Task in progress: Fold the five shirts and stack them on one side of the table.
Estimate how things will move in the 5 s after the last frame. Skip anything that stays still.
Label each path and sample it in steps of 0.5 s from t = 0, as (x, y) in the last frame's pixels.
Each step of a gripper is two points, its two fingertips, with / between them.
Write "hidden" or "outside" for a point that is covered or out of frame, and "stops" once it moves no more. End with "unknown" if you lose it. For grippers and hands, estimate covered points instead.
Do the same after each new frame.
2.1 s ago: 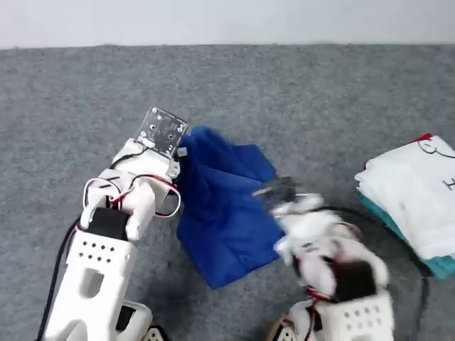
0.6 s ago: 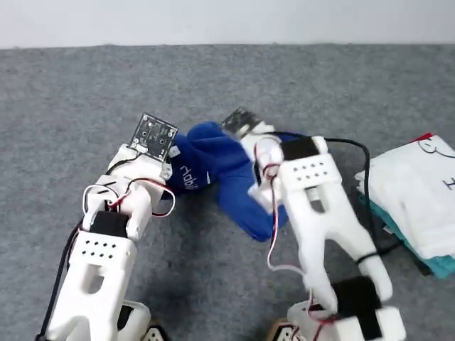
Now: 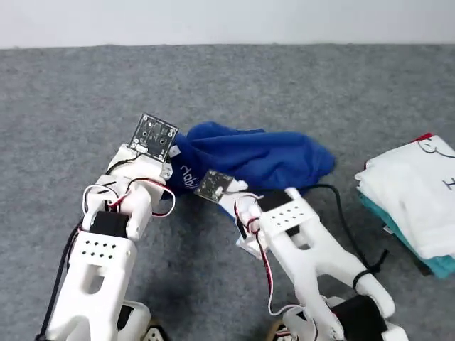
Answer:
blue printed T-shirt: (246, 170) (246, 169) (247, 168) (244, 161) (246, 153) (263, 148) (267, 166) (257, 176) (250, 154) (240, 139) (233, 147)
left gripper: (175, 150)/(180, 153) (175, 150)/(180, 153) (175, 150)/(180, 153) (171, 139)/(176, 142) (162, 115)/(169, 118) (154, 86)/(163, 90) (121, 84)/(135, 87) (106, 86)/(121, 89) (145, 71)/(155, 74) (151, 51)/(159, 53) (146, 67)/(153, 69)
right gripper: (249, 230)/(267, 215) (247, 227)/(259, 215) (250, 217)/(255, 212) (278, 192)/(284, 188) (324, 151)/(332, 148) (382, 122)/(396, 117) (425, 144)/(439, 139) (426, 147)/(435, 145) (375, 84)/(385, 82) (337, 55)/(346, 53) (329, 78)/(337, 75)

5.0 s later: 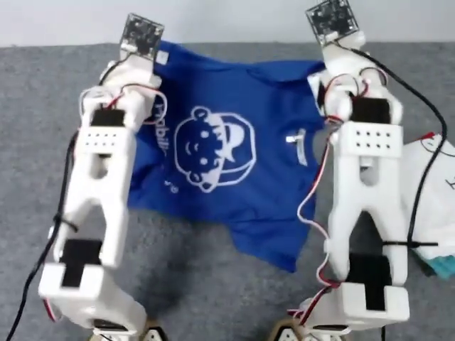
blue printed T-shirt: (233, 147) (227, 173) (235, 203) (236, 211) (234, 212) (233, 208) (232, 204) (231, 200) (230, 201) (228, 203) (226, 206)
left gripper: (146, 67)/(153, 69) (129, 110)/(136, 113) (141, 201)/(146, 204) (166, 239)/(171, 242) (144, 232)/(157, 243) (137, 220)/(152, 232) (136, 210)/(152, 221) (135, 200)/(151, 210) (140, 208)/(156, 220) (146, 221)/(163, 234) (152, 234)/(169, 249)
right gripper: (329, 78)/(337, 75) (339, 127)/(347, 124) (331, 188)/(337, 185) (325, 202)/(331, 199) (327, 202)/(333, 199) (329, 195)/(336, 192) (332, 187)/(338, 184) (334, 179)/(340, 176) (335, 174)/(341, 171) (336, 169)/(342, 166) (337, 164)/(343, 161)

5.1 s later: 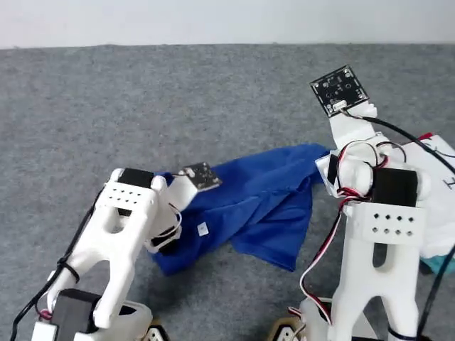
blue printed T-shirt: (226, 206) (225, 206) (225, 206) (228, 199) (244, 177) (245, 188) (243, 200) (243, 171) (239, 139) (235, 158) (237, 178)
left gripper: (154, 237)/(171, 251) (157, 240)/(168, 250) (161, 243)/(166, 248) (154, 221)/(159, 224) (117, 141)/(125, 146) (61, 117)/(73, 126) (57, 130)/(69, 138) (88, 92)/(97, 96) (110, 59)/(118, 61) (118, 92)/(124, 93) (121, 133)/(126, 135)
right gripper: (337, 163)/(343, 160) (337, 163)/(343, 160) (337, 163)/(343, 160) (341, 153)/(348, 150) (364, 121)/(376, 117) (399, 151)/(417, 142) (410, 145)/(427, 138) (379, 90)/(393, 85) (344, 47)/(353, 44) (327, 93)/(335, 90) (329, 150)/(336, 147)

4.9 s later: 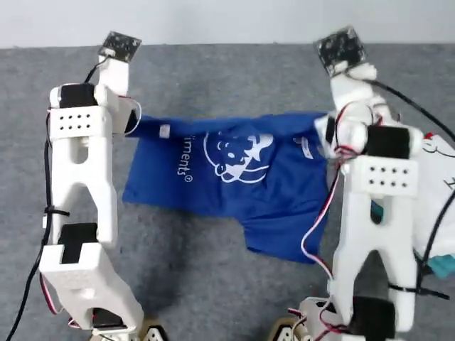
blue printed T-shirt: (237, 176) (236, 183) (237, 185) (236, 186) (236, 187) stops
left gripper: (119, 128)/(125, 130) (126, 151)/(130, 154) (132, 166)/(137, 169) (126, 177)/(131, 180) (121, 184)/(126, 186) (121, 186)/(125, 189) (118, 186)/(123, 190) (118, 175)/(128, 178) (119, 161)/(135, 164) (119, 148)/(142, 150) (130, 151)/(145, 153)
right gripper: (332, 133)/(339, 130) (318, 203)/(324, 199) (311, 222)/(317, 218) (310, 236)/(315, 231) (308, 248)/(313, 244) (306, 256)/(312, 251) (306, 259)/(313, 254) (307, 233)/(322, 223) (308, 201)/(333, 184) (310, 168)/(345, 146) (313, 160)/(348, 136)

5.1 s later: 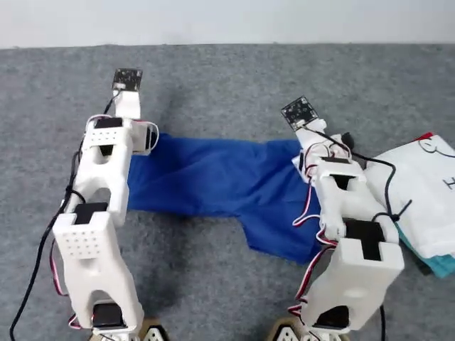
blue printed T-shirt: (233, 188) (235, 186) (236, 186) (236, 186) (236, 186) (236, 186) (236, 186) (236, 186) (236, 185) (235, 182) (233, 178)
left gripper: (132, 153)/(145, 154) (135, 148)/(141, 149) (132, 148)/(140, 149) (129, 126)/(147, 128) (145, 131)/(164, 136) (147, 179)/(160, 188) stops
right gripper: (314, 159)/(348, 135) (327, 162)/(362, 141) (333, 165)/(371, 145) (311, 156)/(347, 129) (321, 244)/(340, 215) (307, 259)/(323, 231) (302, 265)/(315, 244) (304, 263)/(308, 257) (305, 256)/(309, 250) (310, 231)/(314, 225) (311, 201)/(314, 195)

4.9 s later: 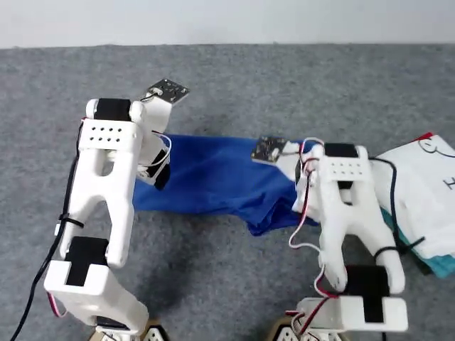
blue printed T-shirt: (233, 178) (232, 176) (230, 173) (230, 168) (230, 168) (230, 168) (230, 168) (230, 168) (230, 168) (231, 167) (250, 166)
left gripper: (147, 180)/(160, 188) (147, 180)/(160, 188) (147, 180)/(160, 188) (147, 180)/(160, 188) (147, 183)/(160, 192) (146, 187)/(159, 196) (132, 175)/(151, 182) (117, 175)/(150, 175) (123, 183)/(154, 182) (134, 182)/(149, 182) (190, 167)/(195, 168)
right gripper: (311, 207)/(315, 201) (307, 177)/(311, 171) (305, 157)/(309, 151) (301, 150)/(314, 138) (279, 164)/(293, 152) (257, 178)/(272, 166) (264, 170)/(279, 158) (301, 149)/(318, 137) (327, 146)/(344, 137) (345, 148)/(363, 140) (362, 157)/(381, 151)

